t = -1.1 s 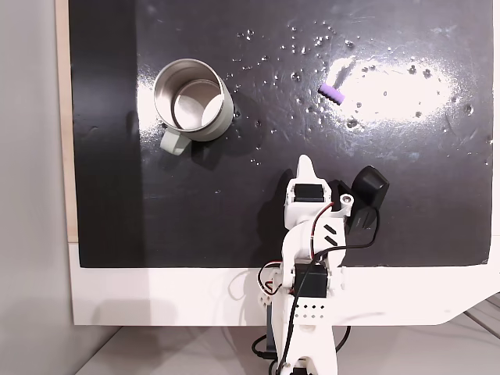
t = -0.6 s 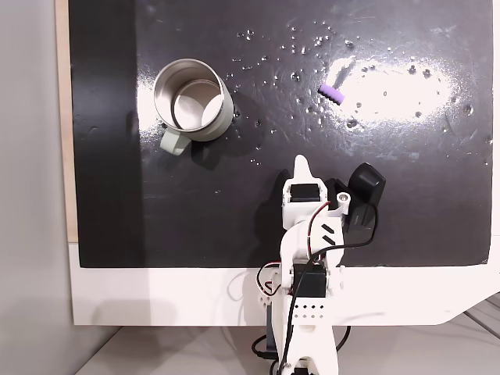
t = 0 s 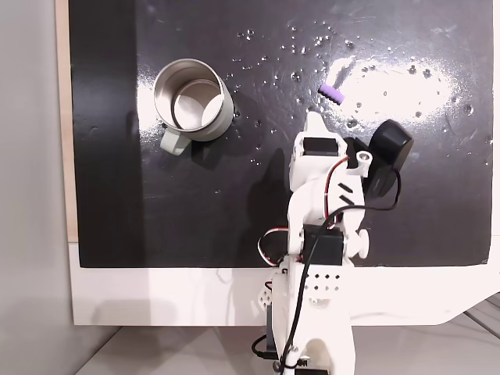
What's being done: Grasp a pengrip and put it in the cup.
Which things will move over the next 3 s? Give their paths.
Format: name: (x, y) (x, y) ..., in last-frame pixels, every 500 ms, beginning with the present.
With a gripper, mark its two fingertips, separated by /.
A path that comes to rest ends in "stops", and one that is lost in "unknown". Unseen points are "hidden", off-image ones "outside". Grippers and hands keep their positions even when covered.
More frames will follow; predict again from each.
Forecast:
gripper: (311, 117)/(311, 117) (322, 90)/(322, 90) (320, 91)/(330, 77) (323, 99)/(335, 83) (326, 103)/(328, 101) (329, 98)/(329, 98) (256, 60)/(256, 59)

